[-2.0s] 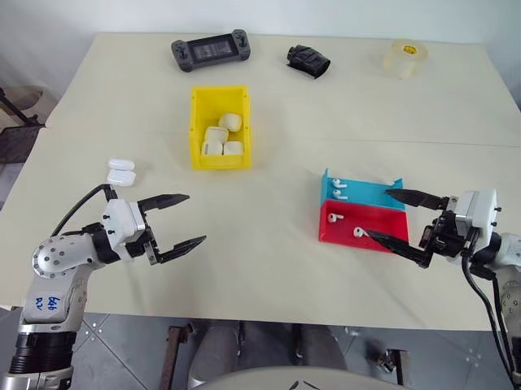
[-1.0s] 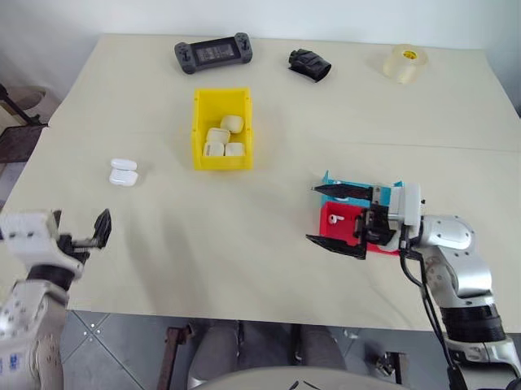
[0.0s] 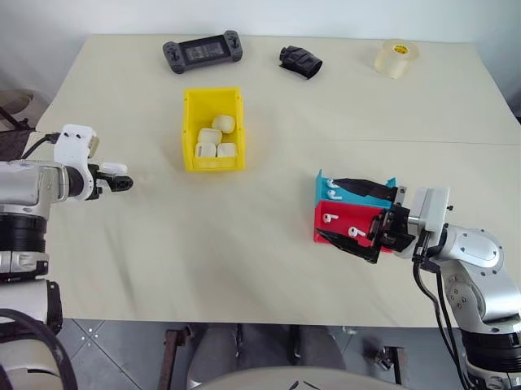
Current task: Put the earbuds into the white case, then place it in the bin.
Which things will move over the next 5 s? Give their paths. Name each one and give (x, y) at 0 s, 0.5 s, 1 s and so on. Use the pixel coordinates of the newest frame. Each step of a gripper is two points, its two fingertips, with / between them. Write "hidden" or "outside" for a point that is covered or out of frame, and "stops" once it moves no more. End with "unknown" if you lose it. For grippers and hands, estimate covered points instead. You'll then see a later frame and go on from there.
white earbud charging case: (114, 175) (141, 189) (169, 202) (218, 221) (287, 236) (293, 249) (296, 252) stops
white earbud: (330, 218) (331, 218) (333, 218) (336, 219) (332, 218) (335, 219) (336, 219) (335, 219) (335, 219) (336, 217) (337, 210)
white earbud: (332, 184) (334, 184) (336, 185) (340, 186) (336, 184) (339, 185) (340, 185) (339, 185) (339, 184) (339, 183) (343, 178)
white earbud: (334, 195) (335, 195) (337, 196) (340, 197) (336, 196) (340, 197) (341, 196) (340, 196) (339, 196) (340, 195) (343, 188)
left gripper: (124, 175)/(133, 183) (146, 184)/(158, 201) (169, 193)/(184, 218) (217, 206)/(232, 241) (296, 216)/(296, 259) (304, 231)/(302, 275) (306, 232)/(305, 276) stops
right gripper: (332, 181)/(316, 229) (343, 181)/(325, 228) (353, 180)/(334, 227) (371, 181)/(351, 227) (438, 221)/(413, 262) (392, 217)/(377, 257) (373, 222)/(360, 259) (360, 222)/(349, 254) (360, 225)/(353, 246) (359, 226)/(352, 245) (357, 225)/(351, 237)

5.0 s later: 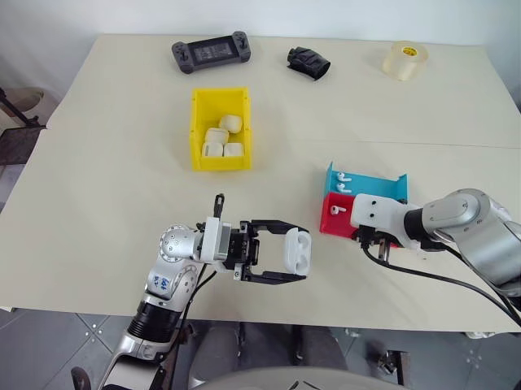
white earbud charging case: (298, 252) (300, 255) (310, 255) (300, 249) (290, 250) (285, 250) stops
white earbud: (343, 178) (343, 178) (340, 177) (341, 177) (343, 175) (344, 174) (344, 172) (345, 171) (347, 170) (349, 169) (350, 167)
white earbud: (343, 188) (343, 188) (340, 188) (341, 188) hidden hidden hidden hidden hidden (346, 177) (348, 175)
left gripper: (309, 231)/(307, 277) (312, 234)/(309, 280) (322, 234)/(319, 281) (310, 229)/(309, 275) (299, 230)/(301, 275) (294, 231)/(296, 275) stops
right gripper: (357, 225)/(351, 237) (357, 219)/(351, 242) (378, 218)/(378, 259) (339, 193)/(337, 232) (337, 199)/(333, 235) (336, 203)/(330, 236) (335, 204)/(330, 230) (334, 205)/(330, 226) (334, 209)/(331, 224) (334, 211)/(332, 222) (334, 208)/(331, 219)

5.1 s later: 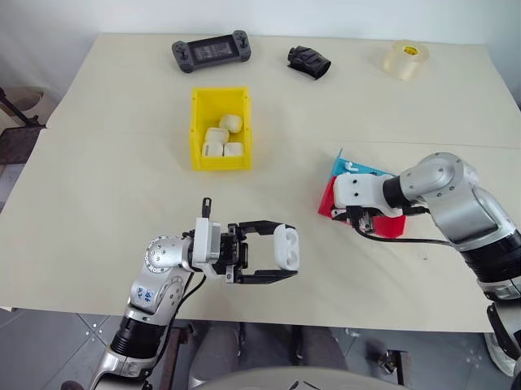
white earbud charging case: (287, 247) (292, 231) (299, 215) (303, 205) (305, 199) (306, 196) (304, 198) (298, 205) (292, 220) (283, 234) (282, 240)
white earbud: (338, 213) (341, 189) (342, 171) (311, 185) (316, 181) (319, 179) (318, 189) (306, 196) (300, 212) (290, 225) (289, 231)
left gripper: (296, 227)/(298, 272) (302, 213)/(303, 258) (310, 198)/(311, 243) (310, 192)/(313, 234) (312, 186)/(317, 229) (313, 183)/(319, 224) (312, 184)/(316, 226) (309, 190)/(310, 234) (306, 203)/(301, 249) (297, 218)/(291, 262) (296, 223)/(291, 268)
right gripper: (334, 208)/(331, 219) (337, 182)/(334, 194) (339, 162)/(333, 174) (310, 175)/(302, 188) (315, 170)/(307, 184) (320, 169)/(310, 182) (321, 179)/(312, 195) (326, 179)/(314, 203) (391, 188)/(365, 223) (422, 189)/(392, 217) (385, 143)/(361, 173)

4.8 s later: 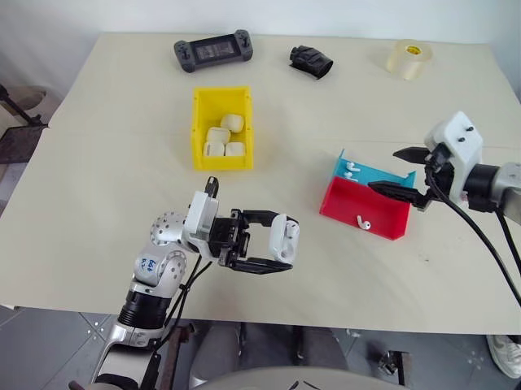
white earbud charging case: (284, 239) (280, 243) (280, 240) (280, 239) (279, 238) (279, 236) (281, 228) (283, 195) (289, 183) stops
white earbud: (291, 229) (287, 233) (286, 230) (285, 229) (285, 228) (285, 226) (287, 218) (289, 186) (294, 174) (297, 172) (298, 172)
white earbud: (353, 167) (347, 164) (344, 163) (344, 162) (343, 161) (345, 154) (359, 126) (354, 127) (317, 155) (304, 179) (299, 188)
left gripper: (298, 222)/(293, 266) (292, 226)/(289, 270) (291, 223)/(290, 266) (291, 222)/(290, 266) (291, 221)/(290, 265) (290, 218)/(290, 262) (292, 210)/(292, 254) (292, 179)/(296, 220) (295, 169)/(302, 210) stops
right gripper: (392, 154)/(368, 184) (374, 127)/(351, 155) (356, 140)/(339, 165) (350, 146)/(339, 164) (345, 152)/(339, 164) (345, 150)/(341, 158) (358, 123)/(354, 131) (355, 124)/(347, 132) (319, 150)/(308, 160) (306, 173)/(297, 185) (304, 179)/(296, 195)

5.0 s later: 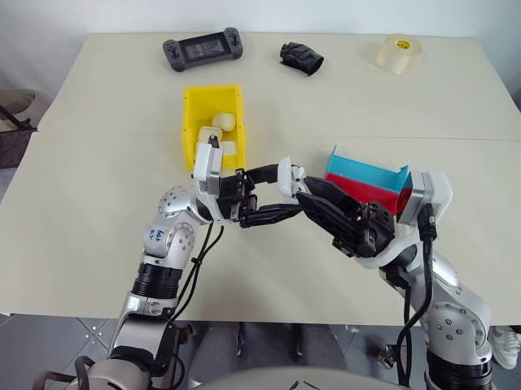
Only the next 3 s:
white earbud charging case: (291, 180) (285, 205) (285, 222) (283, 193) (262, 148) (235, 130) (227, 116)
white earbud: (298, 172) (291, 195) hidden hidden hidden hidden hidden
white earbud: (299, 188) (291, 211) hidden hidden hidden hidden hidden
left gripper: (299, 167)/(304, 208) (291, 189)/(291, 225) (292, 207)/(288, 240) (288, 178)/(290, 211) (257, 135)/(275, 162) (226, 115)/(255, 132) (221, 105)/(253, 124)
right gripper: (304, 179)/(296, 195) (357, 187)/(339, 212) (283, 206)/(279, 210) (310, 215)/(306, 222) (341, 212)/(330, 230) (361, 185)/(336, 216) (367, 175)/(338, 211)

